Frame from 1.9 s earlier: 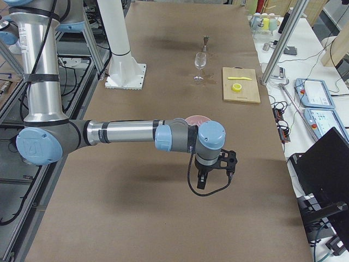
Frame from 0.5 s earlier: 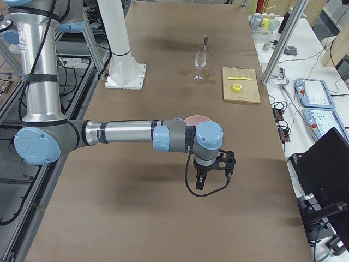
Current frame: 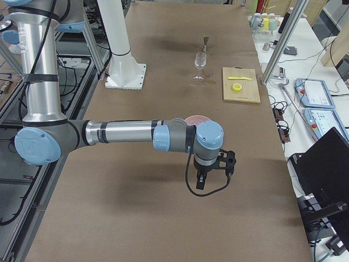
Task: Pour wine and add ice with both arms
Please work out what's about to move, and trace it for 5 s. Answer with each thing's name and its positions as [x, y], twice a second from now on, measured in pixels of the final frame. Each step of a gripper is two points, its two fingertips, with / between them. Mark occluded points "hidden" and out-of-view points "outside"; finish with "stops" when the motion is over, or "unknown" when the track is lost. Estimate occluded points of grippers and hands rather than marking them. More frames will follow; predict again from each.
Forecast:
robot's left gripper: outside outside outside outside outside outside/[201, 2] [196, 6]/[196, 9] [191, 18]/[193, 22] [187, 29]/[190, 35] [190, 34]/[194, 40] [193, 39]/[198, 44]

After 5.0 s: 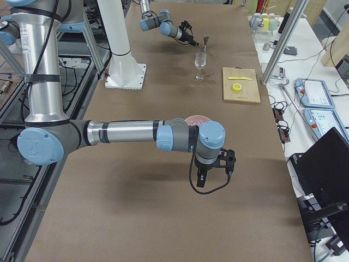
metal jigger: [206, 44] [206, 44] [206, 44] [206, 44] [206, 44] [206, 44] [206, 43] [207, 40] [208, 37] [209, 33] [208, 29]
robot's left gripper: [193, 39]/[198, 45] [195, 40]/[199, 46] [196, 40]/[200, 46] [197, 40]/[202, 46] [200, 41]/[206, 47] [203, 41]/[208, 46] [204, 40]/[209, 46] [207, 43]/[209, 44] [210, 40]/[211, 42] [211, 32]/[212, 33] [210, 29]/[211, 30]

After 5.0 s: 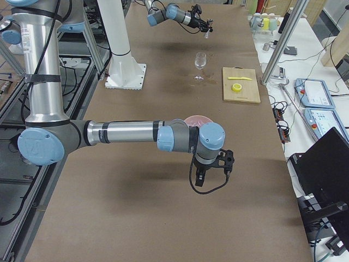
metal jigger: [208, 29] [204, 32] [199, 35] [195, 38] [194, 38] [193, 39] [190, 41] [188, 43] [186, 45] [188, 45] [191, 45]
robot's left gripper: [210, 29]/[211, 31] [206, 34]/[206, 36] [200, 39]/[198, 40] [198, 41]/[196, 42] [197, 40]/[196, 41] [195, 42]/[193, 43] [191, 45]/[190, 46] [190, 47]/[189, 48] [187, 49]/[186, 51] [190, 49]/[189, 50] [193, 48]/[192, 50]

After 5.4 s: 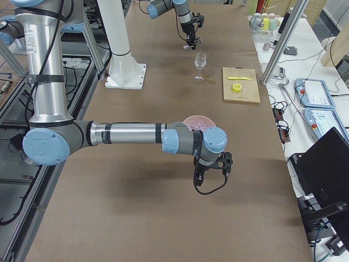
metal jigger: [193, 44] [193, 45] [193, 45] [193, 44] [193, 43] [193, 41] [193, 39] [192, 42] [193, 38] [196, 33] [203, 24]
robot's left gripper: [193, 47]/[192, 49] [191, 44]/[190, 46] [193, 47]/[192, 50] [193, 47]/[192, 50] [192, 44]/[192, 47] [193, 40]/[192, 43] [193, 38]/[192, 42] [192, 41]/[192, 45] [191, 40]/[191, 43] [196, 34]/[195, 37] [205, 25]/[204, 27]

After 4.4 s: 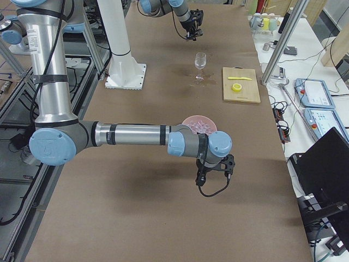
metal jigger: [194, 35] [201, 26] [206, 20] [205, 17] [204, 14] [201, 20] [198, 29] [196, 33] [195, 37] [194, 40] [194, 40]
robot's left gripper: [194, 37]/[193, 40] [202, 27]/[202, 29] [206, 22]/[206, 24] [206, 17]/[206, 18] [206, 12]/[206, 13] [203, 20]/[203, 22] [200, 31]/[200, 33] [198, 35]/[198, 37] [197, 40]/[198, 41] stops

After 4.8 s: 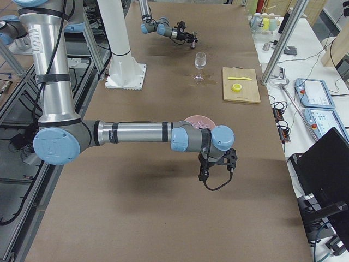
robot's left gripper: [197, 40]/[197, 42] [197, 40]/[197, 42] [194, 38]/[196, 44] [190, 41]/[191, 47] [183, 40]/[183, 46] [177, 39]/[176, 44] [175, 32]/[173, 36] [184, 24]/[182, 28] [200, 16]/[199, 21] [211, 5]/[210, 9] [214, 1]/[211, 6]
robot's right gripper: [202, 159]/[201, 177] [202, 159]/[201, 177] [202, 159]/[201, 177] [203, 159]/[201, 177] [203, 158]/[201, 176] [203, 158]/[201, 176] [205, 155]/[204, 173] [206, 148]/[206, 166] [206, 133]/[209, 150] [207, 117]/[212, 131] [202, 117]/[209, 128]

